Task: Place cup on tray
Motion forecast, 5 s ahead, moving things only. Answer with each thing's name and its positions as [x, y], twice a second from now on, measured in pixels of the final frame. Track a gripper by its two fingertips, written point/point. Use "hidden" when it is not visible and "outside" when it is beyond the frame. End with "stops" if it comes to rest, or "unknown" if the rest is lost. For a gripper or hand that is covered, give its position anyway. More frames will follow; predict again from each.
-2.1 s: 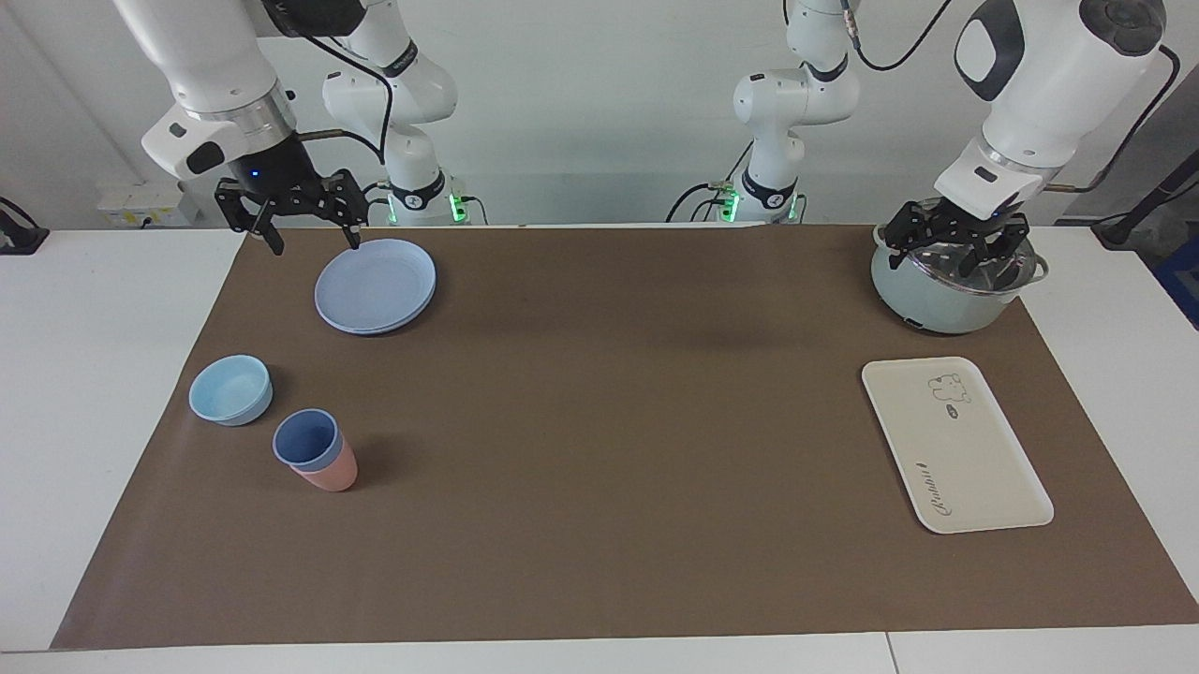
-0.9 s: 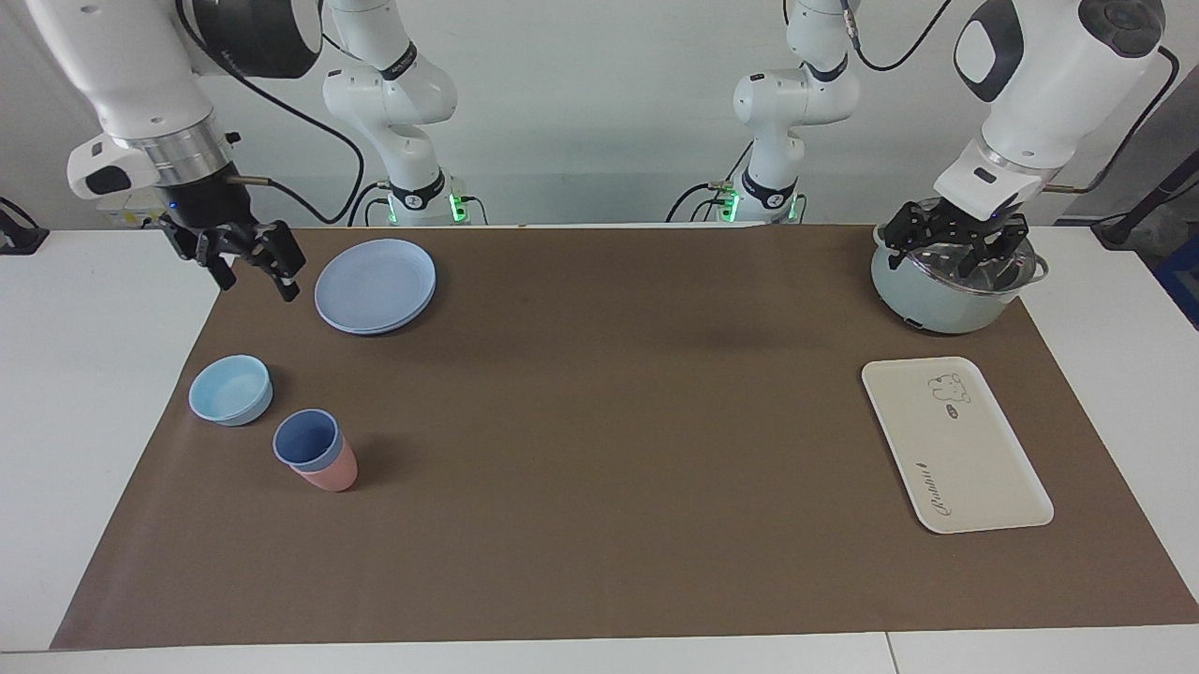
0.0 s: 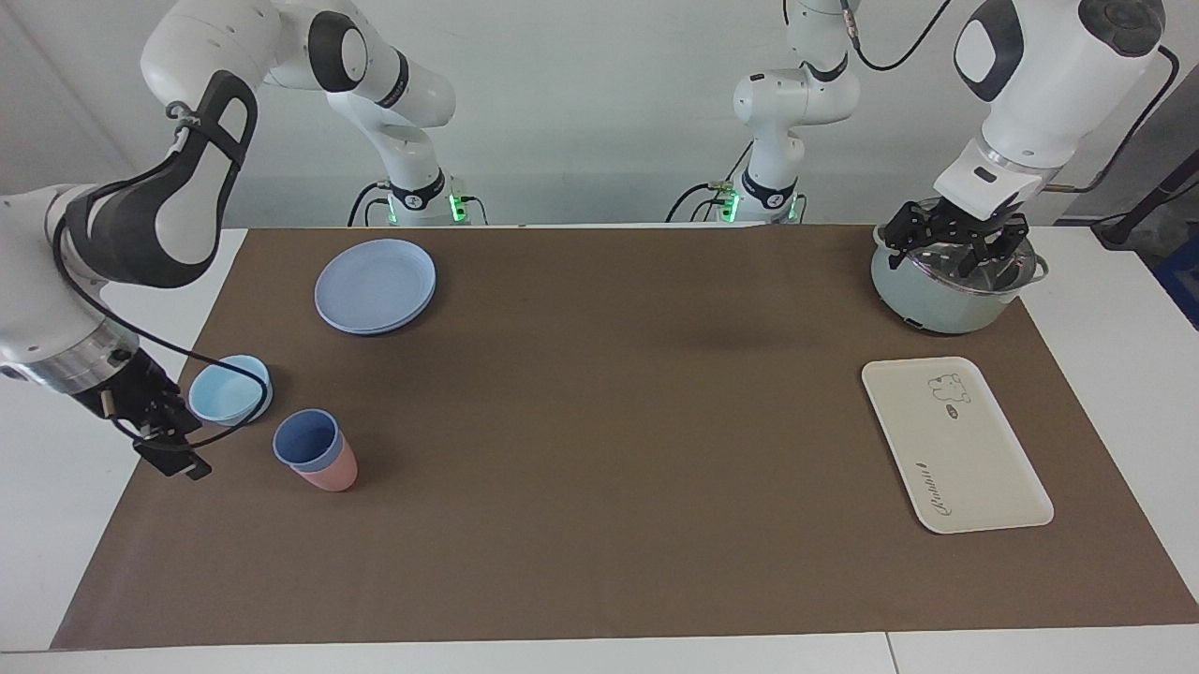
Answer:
blue cup: [315, 447] [315, 447] [315, 447] [315, 447] [319, 444] [329, 438] [353, 416] [433, 373] [537, 329] [609, 305] [633, 304]
pink cup: [322, 459] [322, 459] [322, 459] [323, 458] [326, 456] [334, 451] [357, 433] [435, 395] [534, 353] [604, 331] [627, 330]
robot's left gripper: [897, 263]/[963, 270] [897, 263]/[963, 270] [897, 263]/[963, 270] [897, 263]/[963, 270] [897, 263]/[963, 270] [897, 263]/[963, 270] [897, 263]/[962, 270] [897, 263]/[962, 270] [897, 264]/[963, 270] [824, 283]/[883, 281] [719, 262]/[765, 261]
robot's right gripper: [195, 431]/[204, 473] [241, 461]/[238, 509] [285, 452]/[280, 502] [310, 440]/[304, 490] [325, 433]/[317, 483] [344, 432]/[333, 482] [368, 421]/[363, 461] [435, 383]/[438, 423] [535, 336]/[545, 376] [605, 317]/[614, 357] [620, 316]/[628, 355]

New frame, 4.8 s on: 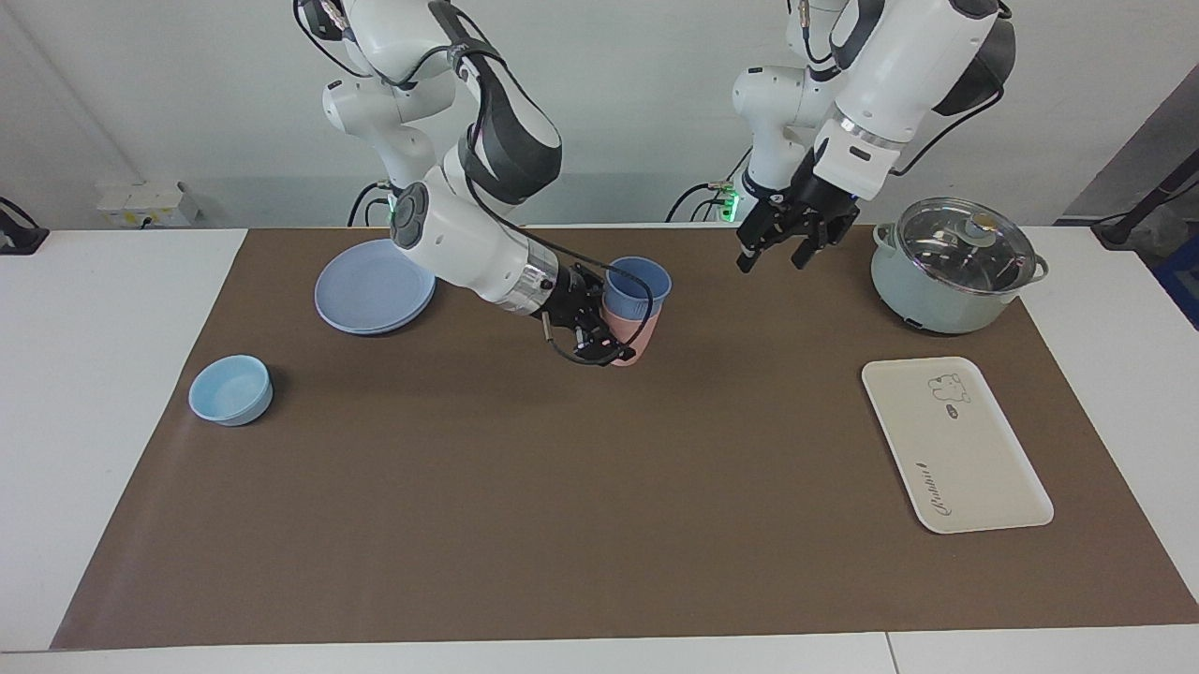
blue cup: [633, 303] [632, 304] [631, 306] [654, 288] [765, 275] [882, 312] [961, 370] [961, 402] [961, 415] stops
pink cup: [628, 330] [625, 332] [623, 335] [621, 336] [566, 355] [454, 392] [391, 415] [376, 420] [360, 427] stops
robot's left gripper: [747, 267]/[797, 263] [654, 278]/[692, 279] [650, 290]/[664, 290] [663, 285]/[665, 285] [805, 244]/[808, 244] [913, 297]/[915, 297] [995, 358]/[998, 358] [990, 393]/[992, 392] [987, 386]/[1016, 384] [971, 305]/[1026, 305] [904, 242]/[967, 247]
robot's right gripper: [622, 315]/[630, 354] [619, 317]/[627, 357] [619, 319]/[626, 359] [615, 323]/[622, 363] [573, 346]/[572, 389] [456, 381]/[444, 425] [402, 404]/[388, 447] [387, 409]/[373, 450] [381, 417]/[365, 458] [341, 427]/[331, 470] [274, 409]/[301, 437]

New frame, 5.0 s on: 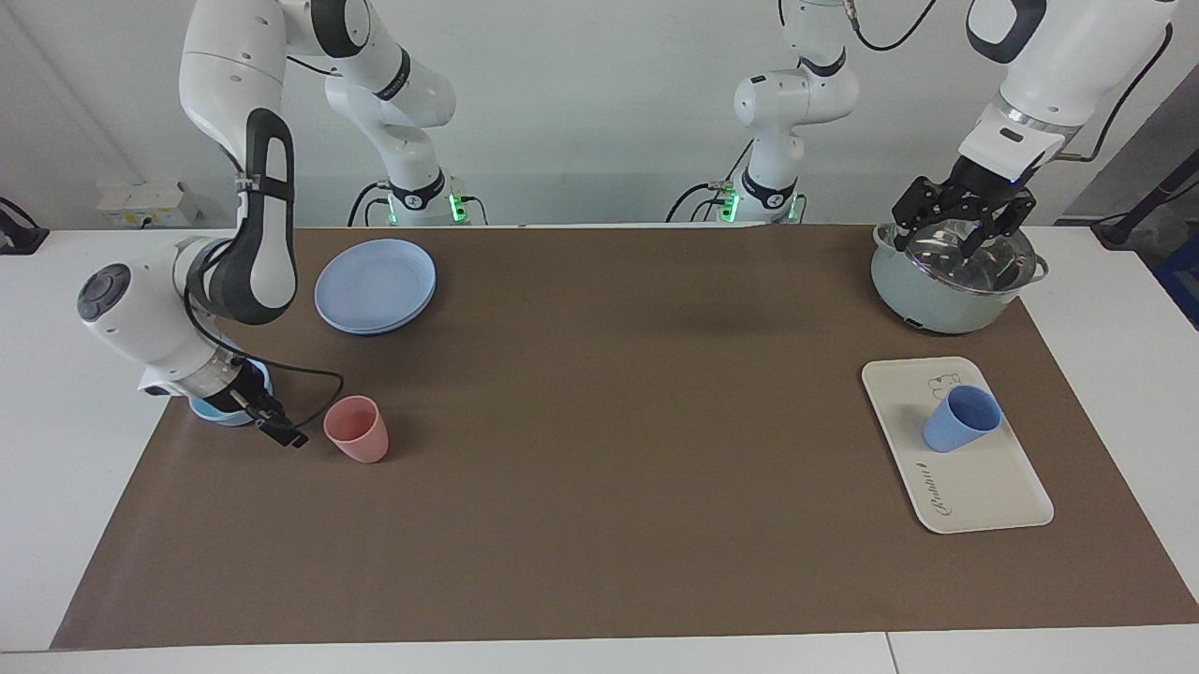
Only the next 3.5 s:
robot's right gripper: [278, 412]/[302, 442] [263, 368]/[311, 377] [298, 335]/[352, 346] [319, 311]/[380, 320] [279, 280]/[350, 280] [250, 268]/[322, 270] [255, 264]/[326, 266] [267, 259]/[336, 259]

